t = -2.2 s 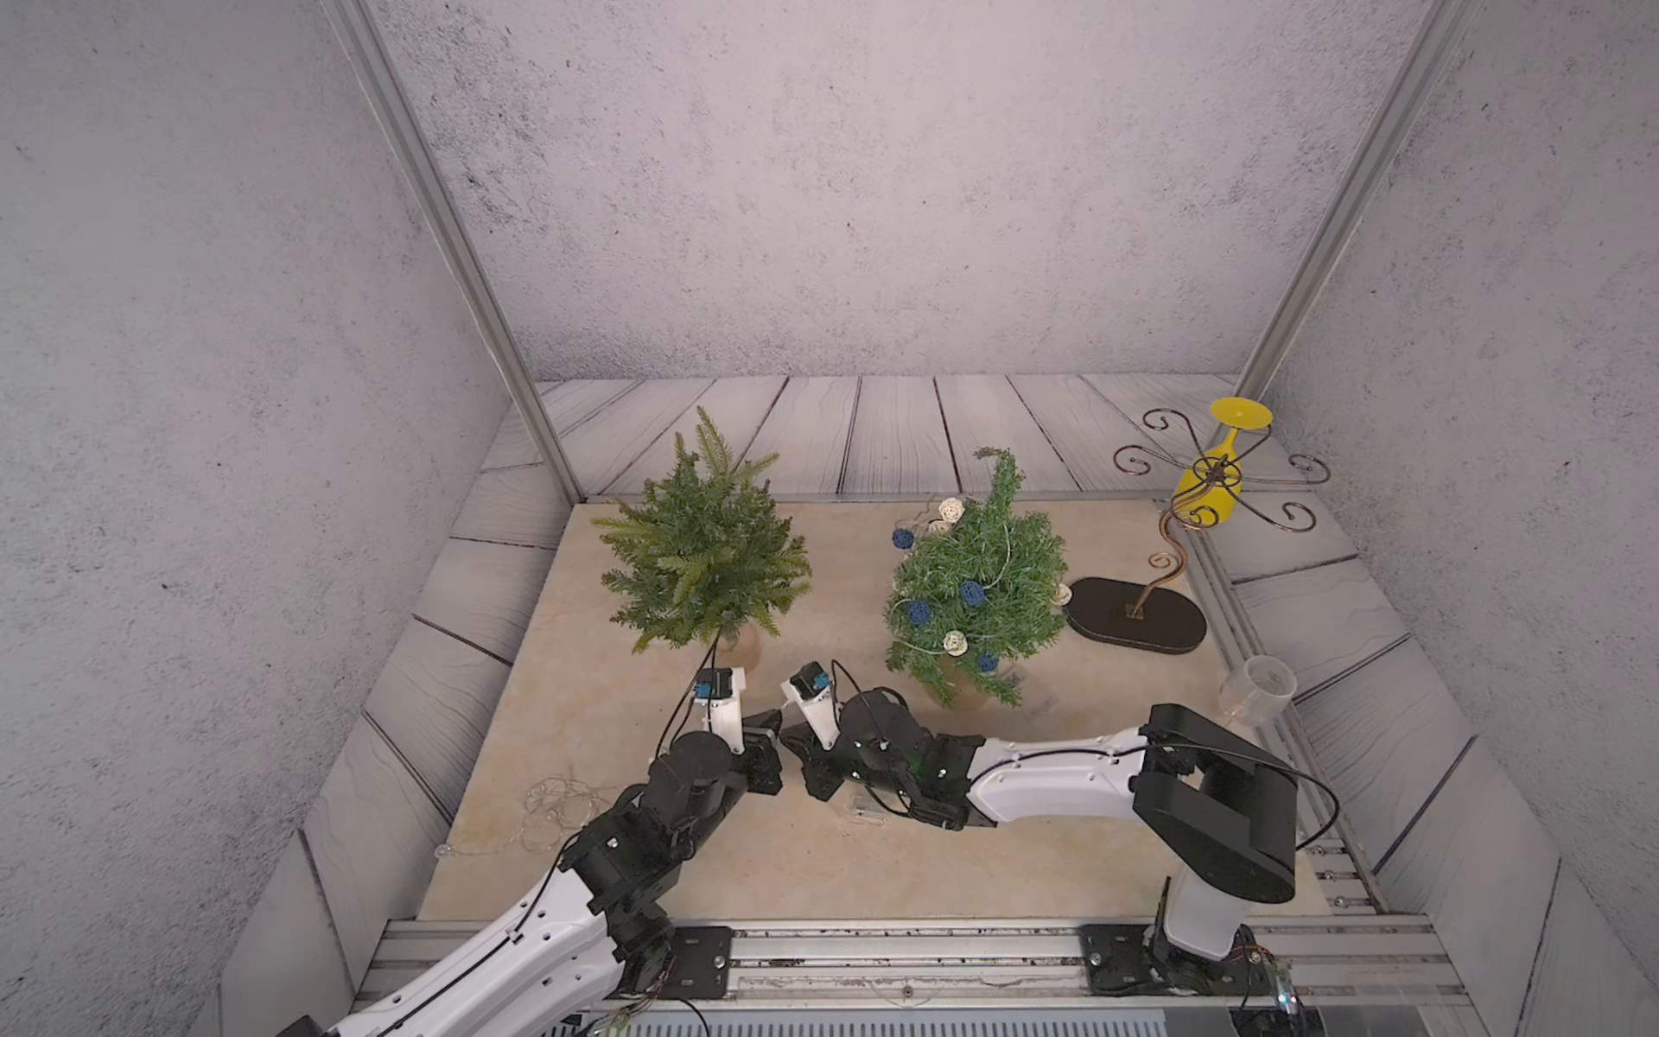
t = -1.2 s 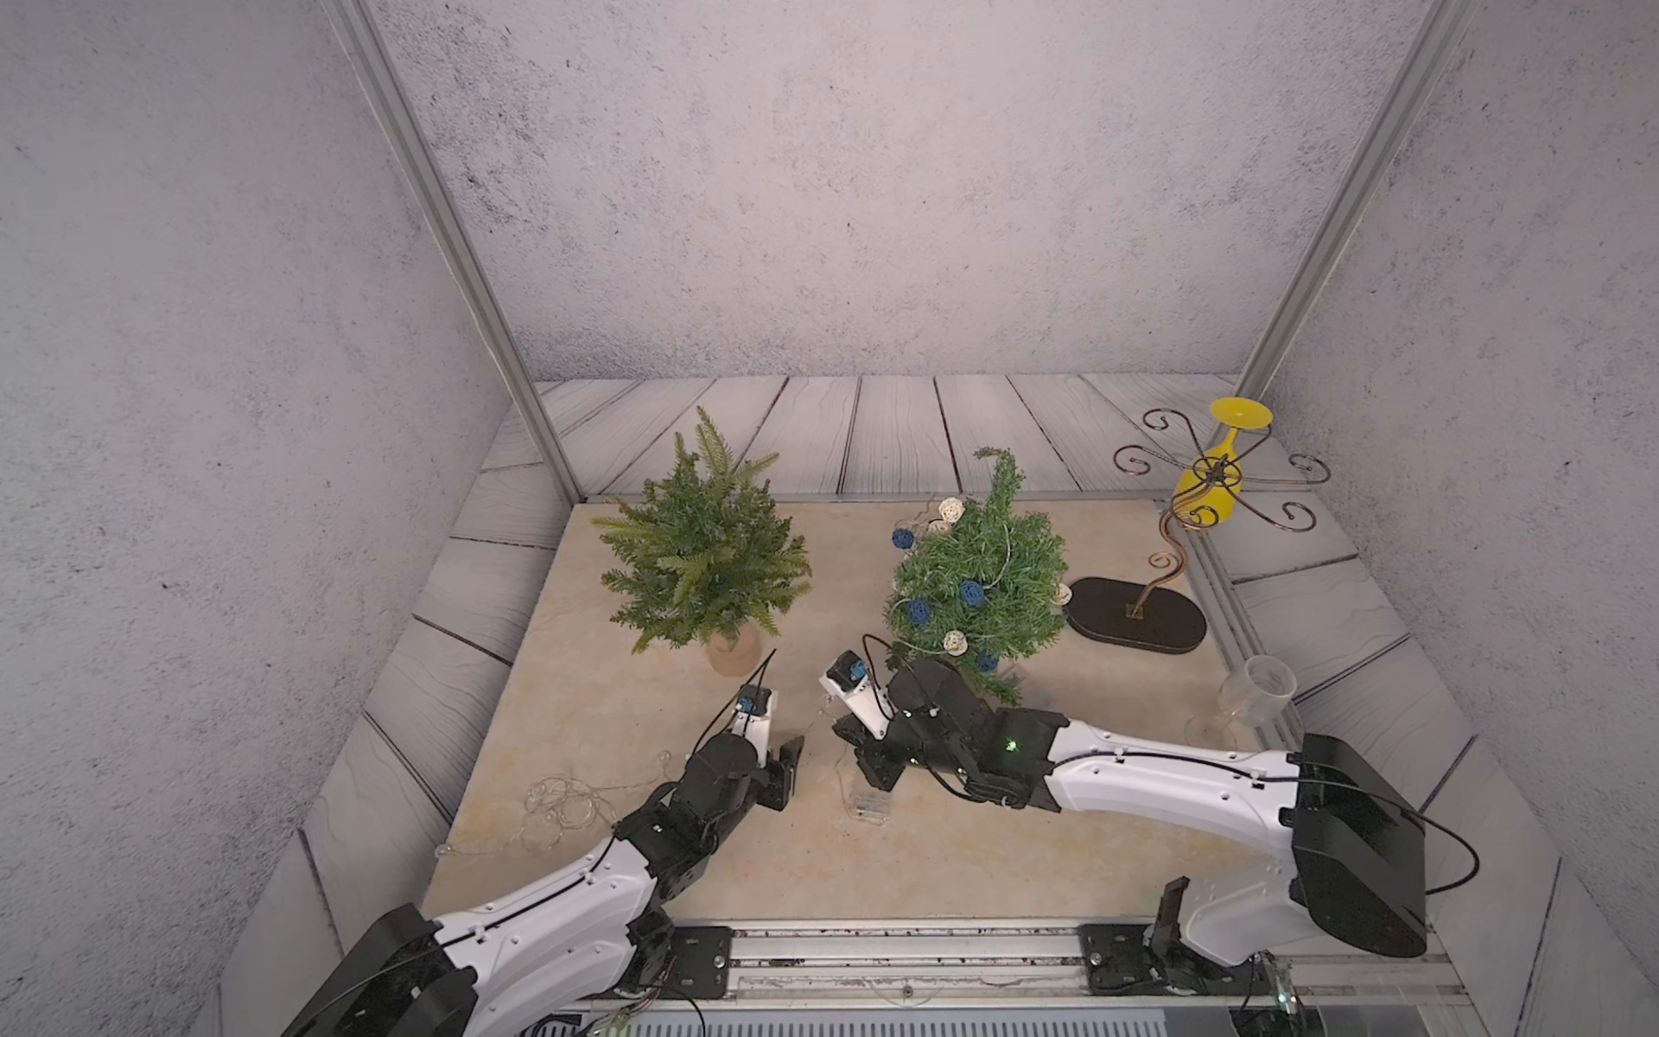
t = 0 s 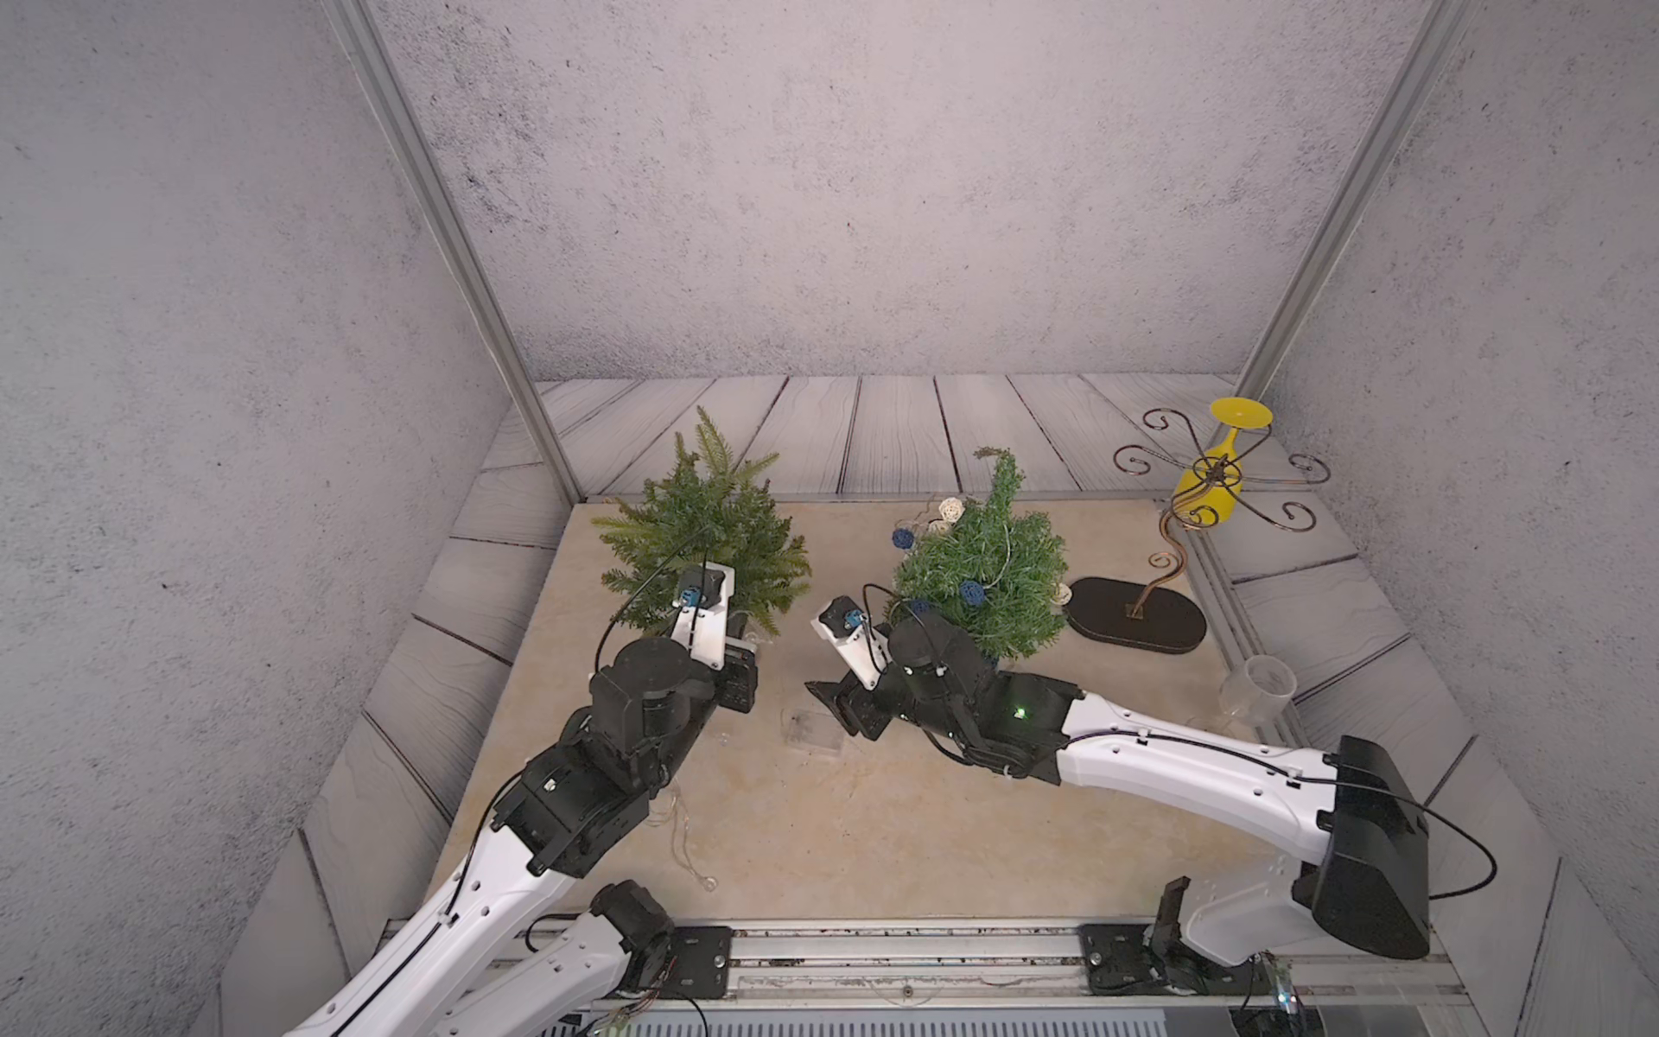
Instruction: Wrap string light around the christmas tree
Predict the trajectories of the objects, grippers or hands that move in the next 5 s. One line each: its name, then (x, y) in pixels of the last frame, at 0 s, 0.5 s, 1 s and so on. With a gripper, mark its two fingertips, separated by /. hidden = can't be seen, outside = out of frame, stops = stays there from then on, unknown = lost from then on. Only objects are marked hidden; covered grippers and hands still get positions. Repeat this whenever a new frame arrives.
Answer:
clear string light with battery box: (718, 752) (718, 750) (718, 749) (720, 749) (723, 749) (720, 745) (716, 716) (711, 661) stops
robot's left gripper: (742, 613)/(743, 613) (753, 619)/(754, 620) (752, 624)/(753, 625) (712, 625)/(749, 637) (715, 684)/(771, 697) (742, 684)/(787, 697) (668, 634)/(669, 634) (626, 520)/(628, 520) (643, 465)/(644, 466) (655, 437)/(657, 437) (664, 436)/(665, 436)
robot's right gripper: (809, 683)/(842, 643) (761, 644)/(782, 607) (748, 633)/(759, 611) (774, 610)/(775, 609) (794, 610)/(794, 609) (789, 613)/(790, 612) (798, 585)/(799, 584) (788, 534)/(789, 533) (774, 505)/(790, 491) (758, 530)/(793, 493) (737, 481)/(760, 444)

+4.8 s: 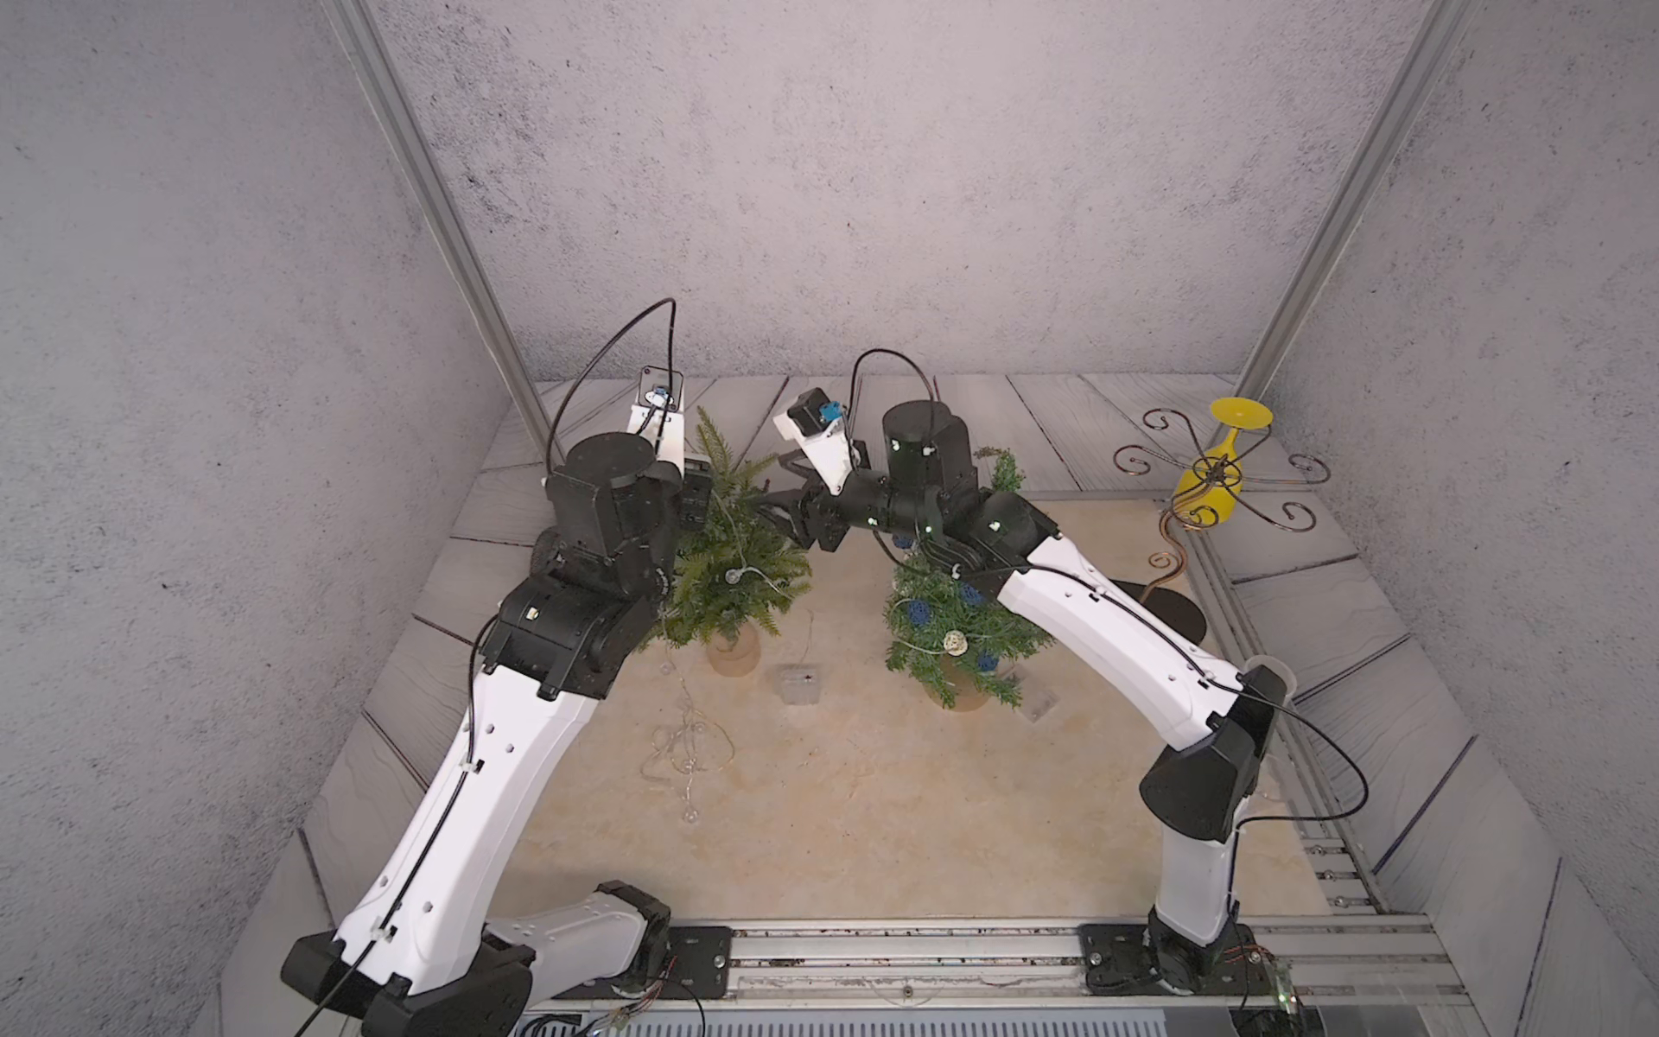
robot's left gripper: (660, 435)/(662, 435) (665, 435)/(667, 435) (669, 440)/(670, 441) (677, 436)/(679, 436) (671, 434)/(673, 435) (674, 438)/(676, 438) (616, 475)/(684, 480) (588, 588)/(651, 578) (648, 625)/(707, 624) (644, 633)/(702, 636) (671, 630)/(723, 644)
robot's right gripper: (749, 503)/(777, 466) (716, 500)/(732, 472) (718, 542)/(735, 512) (722, 529)/(741, 488) (707, 495)/(718, 474) (706, 489)/(707, 487) (719, 488)/(720, 487) (726, 490)/(726, 489) (734, 486)/(735, 485) stops

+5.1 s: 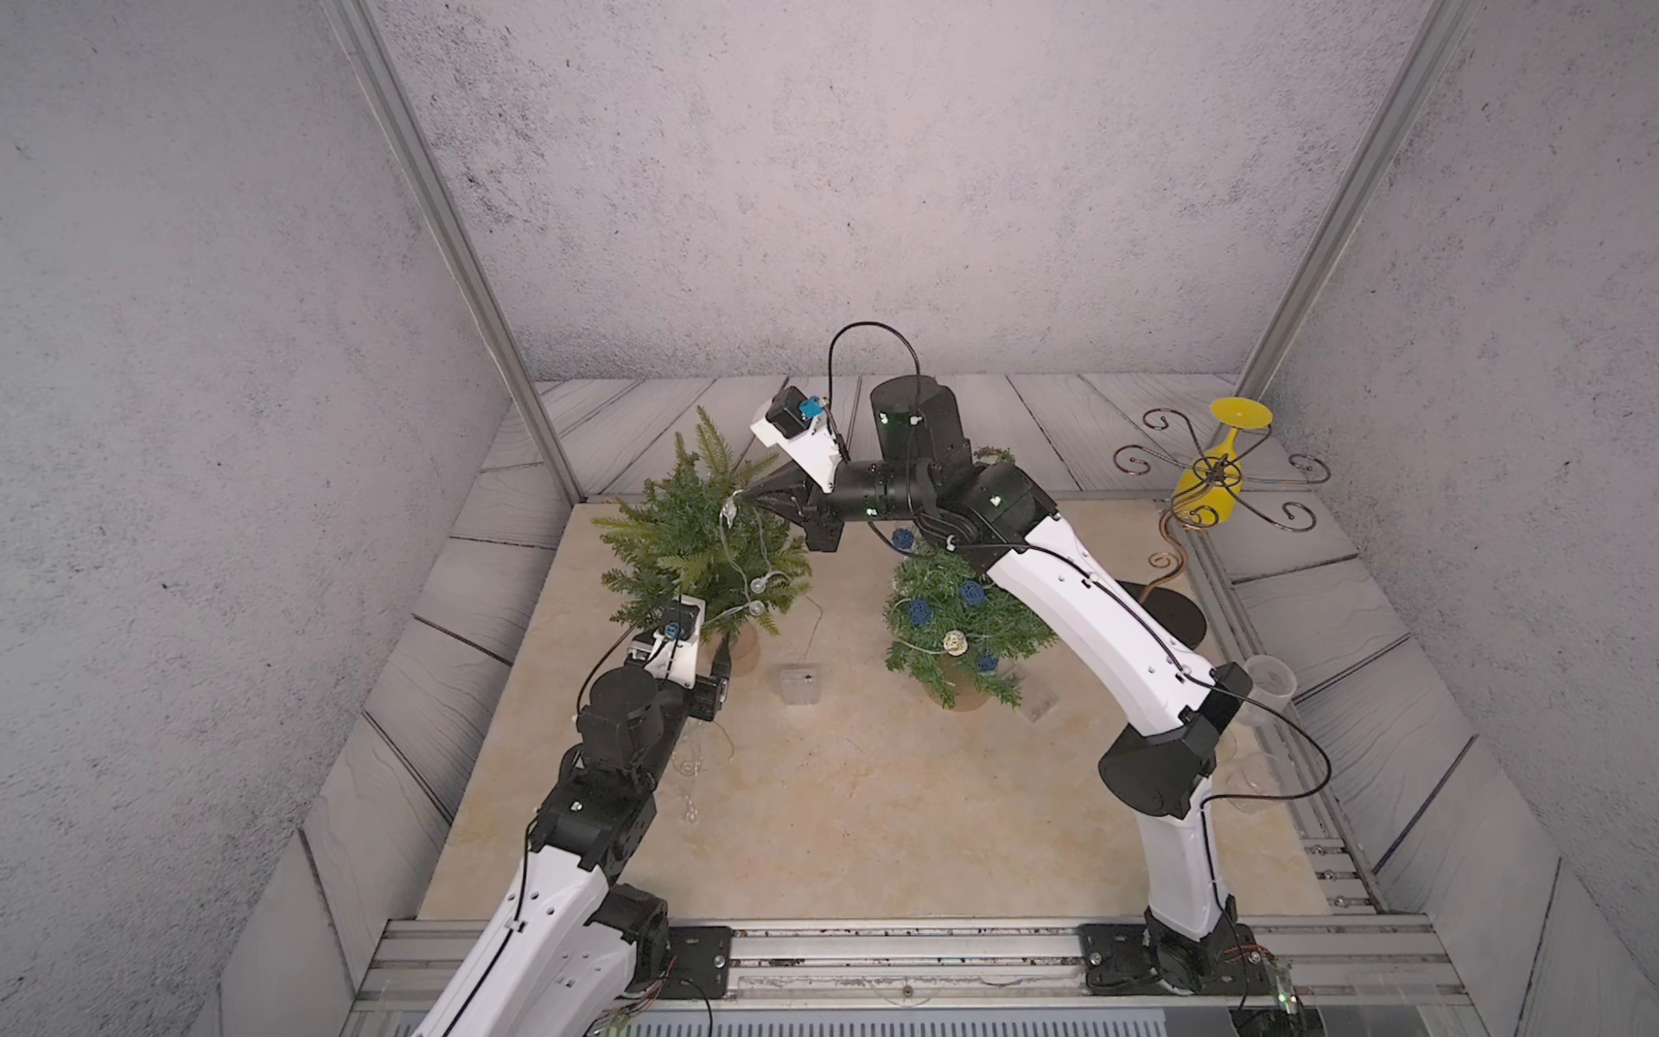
clear string light with battery box: (731, 666) (731, 664) (728, 659) (718, 648) (718, 648) (718, 648) (711, 646) (687, 633) (689, 612) stops
robot's left gripper: (675, 622)/(725, 635) (657, 602)/(706, 613) (682, 599)/(684, 600) (638, 597)/(640, 597) (665, 597)/(666, 598) (642, 606)/(667, 607) (637, 613)/(639, 613) (561, 612)/(562, 611) (552, 531)/(553, 531) (518, 494)/(520, 494) (522, 506)/(523, 505)
robot's right gripper: (744, 497)/(745, 497) (751, 498)/(751, 497) (750, 496)/(750, 495) (765, 480)/(765, 479) (766, 477)/(766, 476) (762, 481)/(763, 480) (761, 486)/(762, 486) (754, 492)/(755, 491) (749, 428)/(749, 427) (732, 451)/(733, 451) (719, 489)/(739, 469)

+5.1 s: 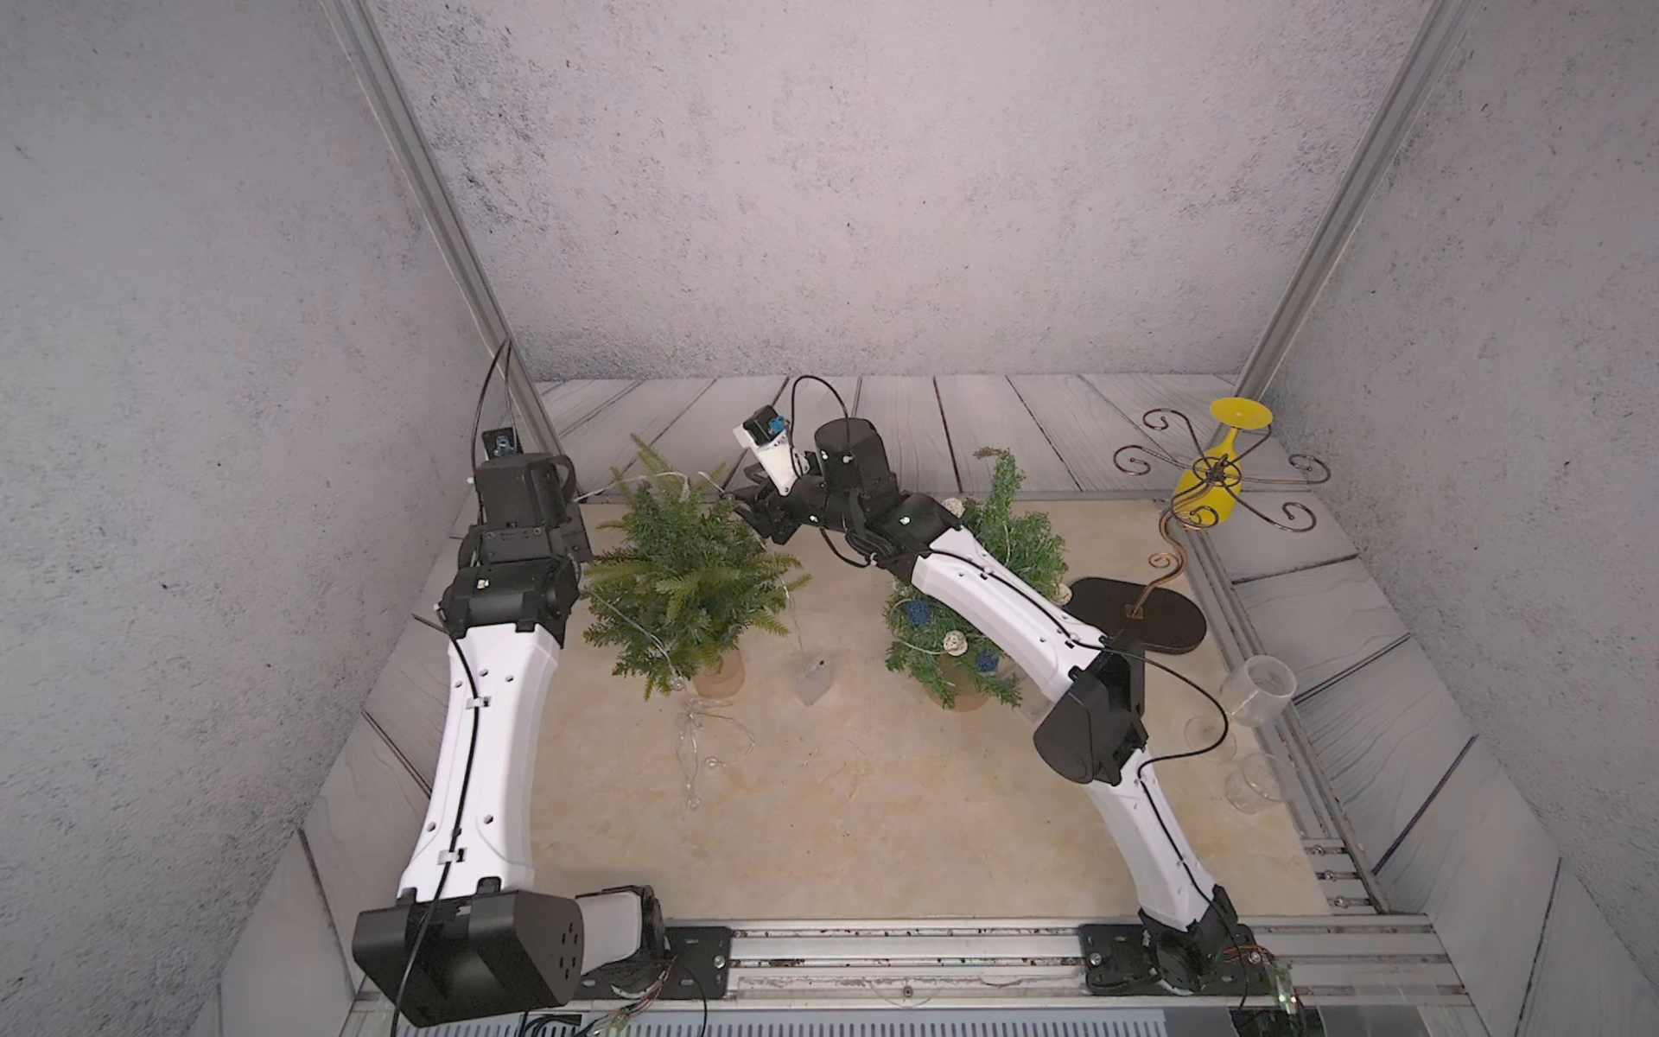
clear string light with battery box: (684, 617) (684, 625) (689, 630) (689, 630) (689, 630) (689, 630) (695, 634) (696, 637) (688, 650) (682, 660) (691, 663)
robot's left gripper: (524, 523)/(525, 523) (535, 566)/(536, 565) (557, 586)/(558, 586) (558, 584)/(558, 583) (564, 590)/(565, 589) (570, 591)/(571, 591) (581, 593)/(583, 592) (580, 596)/(581, 595) (547, 584)/(548, 583) (525, 601)/(526, 600) (547, 616)/(547, 615)
robot's right gripper: (719, 499)/(740, 477) (723, 547)/(752, 497) (756, 631)/(783, 567) (741, 693)/(771, 642) (701, 719)/(731, 676) (686, 674)/(700, 658) (742, 690)/(742, 690) (725, 696)/(726, 695) (724, 702)/(725, 701) (687, 748)/(687, 747) (729, 712)/(730, 711)

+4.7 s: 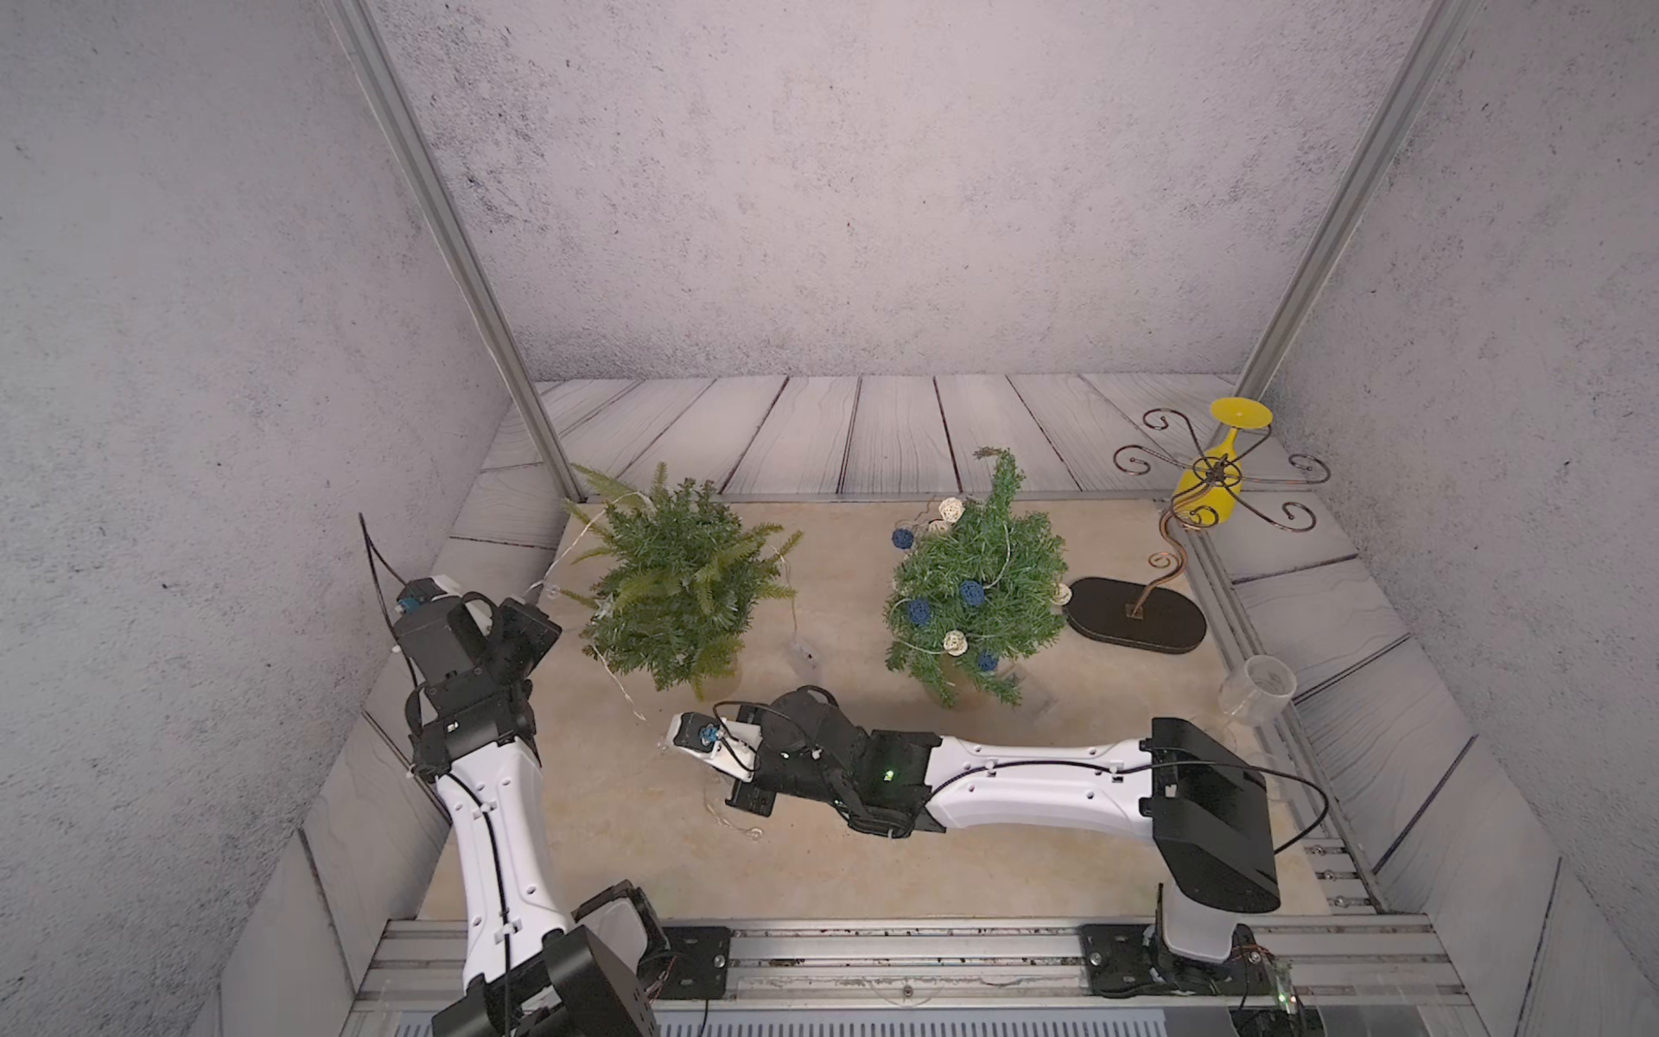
clear string light with battery box: (684, 664) (695, 662) (705, 661) (708, 659) stops
robot's left gripper: (532, 609)/(533, 608) (552, 617)/(553, 616) (552, 623)/(561, 612) (516, 641)/(560, 588) (507, 649)/(558, 596) (557, 675)/(605, 645) (624, 712)/(653, 695) (599, 670)/(633, 646) (678, 642)/(719, 635) (689, 715)/(730, 713) (739, 749)/(774, 754)
robot's right gripper: (695, 746)/(696, 745) (749, 708)/(749, 707) (763, 688)/(764, 687) (757, 683)/(758, 682) (760, 667)/(760, 666) (757, 674)/(758, 674) (763, 678)/(764, 677) (752, 676)/(752, 675) (755, 673)/(756, 673) (767, 672)/(768, 671) (762, 661)/(762, 660)

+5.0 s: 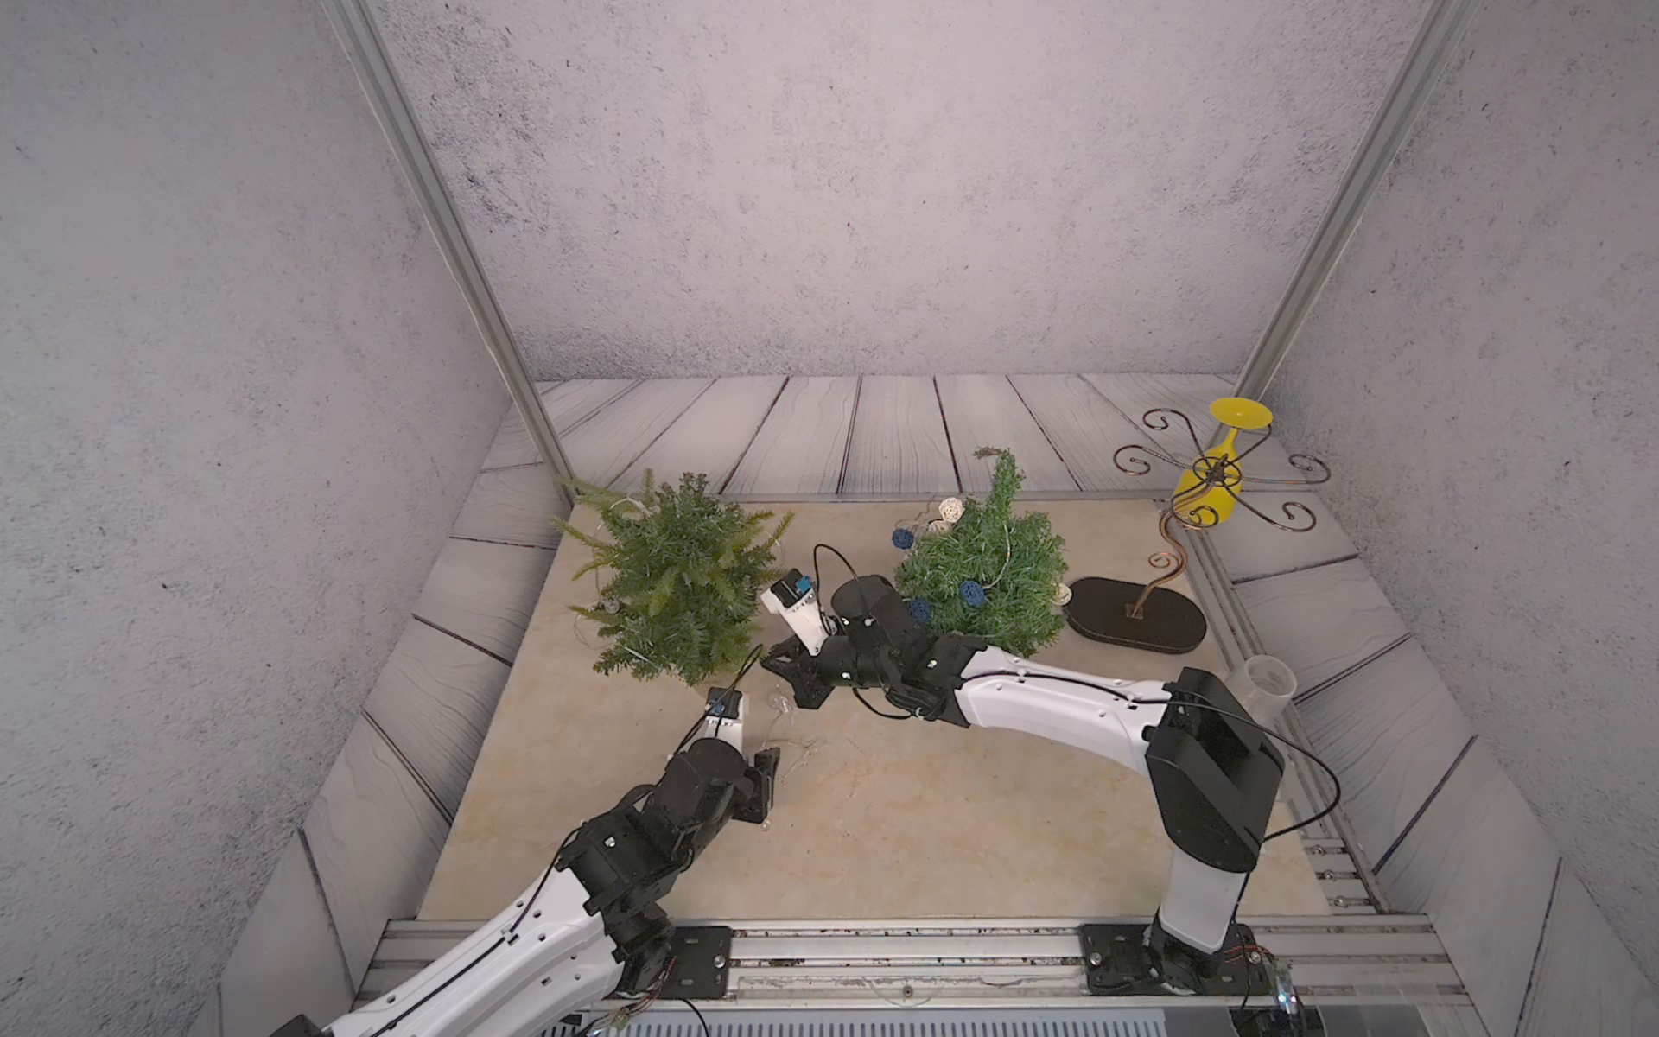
robot's left gripper: (741, 748)/(777, 754) (773, 743)/(776, 744) (771, 737)/(774, 737) (763, 738)/(798, 744) (773, 726)/(789, 728) (785, 729)/(786, 729) (793, 725)/(794, 726) (788, 736)/(789, 736) (783, 739)/(784, 739) (779, 734)/(780, 734) (755, 728)/(757, 728)
robot's right gripper: (762, 661)/(762, 661) (758, 667)/(759, 666) (763, 666)/(763, 665) (761, 674)/(762, 674) (762, 675)/(762, 674) (763, 675)/(763, 675) (768, 689)/(787, 669) (810, 727)/(832, 695) (807, 788)/(821, 753) (783, 754)/(786, 747) (866, 739)/(867, 738)

